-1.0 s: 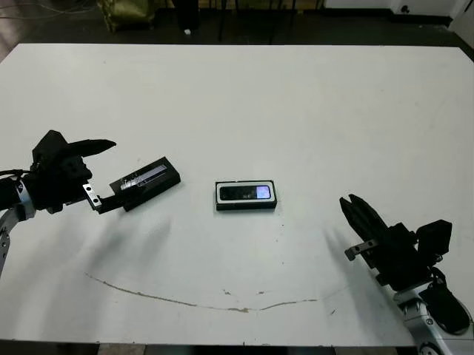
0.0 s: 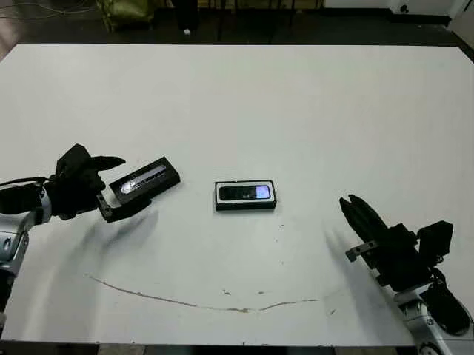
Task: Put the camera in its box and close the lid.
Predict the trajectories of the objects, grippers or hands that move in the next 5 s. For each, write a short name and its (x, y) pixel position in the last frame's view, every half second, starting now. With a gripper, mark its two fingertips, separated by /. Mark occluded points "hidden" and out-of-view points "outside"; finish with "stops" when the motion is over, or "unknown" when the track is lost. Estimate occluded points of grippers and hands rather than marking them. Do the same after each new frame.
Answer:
black box lid: (145, 183) (145, 183) (144, 180) (147, 177) (180, 145) (217, 165) (223, 178) (226, 183) (233, 186) (239, 187) (244, 188)
left gripper: (126, 161)/(152, 201) (123, 168)/(150, 204) (131, 173)/(150, 195) (130, 172)/(148, 194) (163, 140)/(177, 170) (200, 156)/(208, 187) (208, 170)/(216, 196) (211, 174)/(219, 200) (219, 177)/(227, 206) (224, 178)/(232, 207) (229, 178)/(236, 209)

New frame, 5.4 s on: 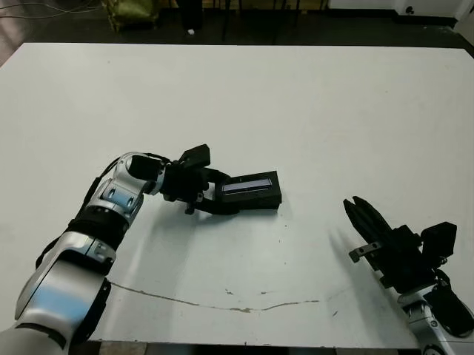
left gripper: (233, 179)/(240, 210) (236, 179)/(241, 212) (239, 179)/(242, 215) (252, 181)/(246, 229) (228, 168)/(232, 215) (224, 163)/(232, 211) (201, 150)/(212, 200) (202, 150)/(213, 187) (223, 160)/(231, 174) (234, 170)/(241, 170) (231, 178)/(238, 178)
right gripper: (344, 199)/(353, 196) (344, 200)/(354, 196) (344, 202)/(353, 198) (344, 203)/(353, 199) (341, 204)/(350, 201) (339, 204)/(348, 201) stops

